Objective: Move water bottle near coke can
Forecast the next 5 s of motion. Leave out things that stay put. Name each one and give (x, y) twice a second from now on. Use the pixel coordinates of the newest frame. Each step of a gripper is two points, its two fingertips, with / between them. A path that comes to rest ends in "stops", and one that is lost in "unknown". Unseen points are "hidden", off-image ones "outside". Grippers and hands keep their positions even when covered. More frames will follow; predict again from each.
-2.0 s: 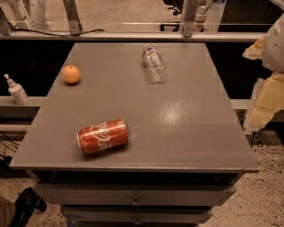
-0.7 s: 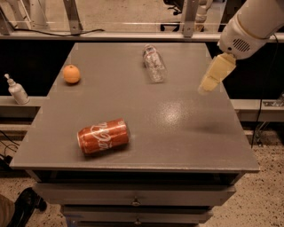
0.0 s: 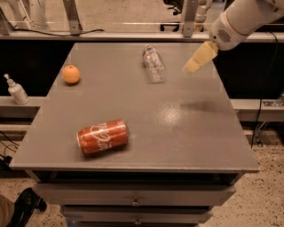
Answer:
clear plastic water bottle: (154, 64) (154, 64) (154, 64) (154, 64) (154, 64) (154, 64) (154, 64) (151, 63) (153, 61) (156, 59) (160, 56)
robot gripper with yellow fingers: (186, 72)/(213, 38) (177, 65)/(208, 35) (169, 63)/(201, 36) (156, 60)/(191, 38) (143, 60)/(180, 43) (134, 63)/(170, 51) (132, 70)/(165, 60) (140, 70)/(159, 59) (146, 69)/(159, 58) (150, 69)/(162, 56) (156, 67)/(166, 52)

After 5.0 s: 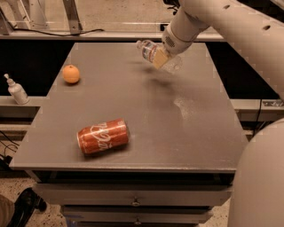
clear plastic water bottle: (160, 56) (162, 60) (162, 63) (167, 74) (172, 91) (173, 108) (172, 123) (169, 129) (166, 133) (167, 133) (174, 129)
robot gripper with yellow fingers: (156, 67)/(166, 52) (159, 71)/(169, 55) (159, 76)/(169, 59) (165, 87)/(175, 70) (171, 105)/(181, 86) (174, 124)/(184, 103) (172, 139)/(183, 118) (170, 147)/(181, 125) (166, 150)/(178, 129) (162, 157)/(181, 125) (158, 167)/(189, 116)

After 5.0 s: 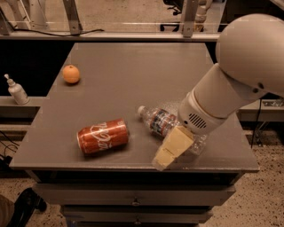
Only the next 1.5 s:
robot gripper with yellow fingers: (158, 167)/(189, 116) (163, 156)/(196, 106) (176, 136)/(210, 87) (193, 105)/(232, 63)

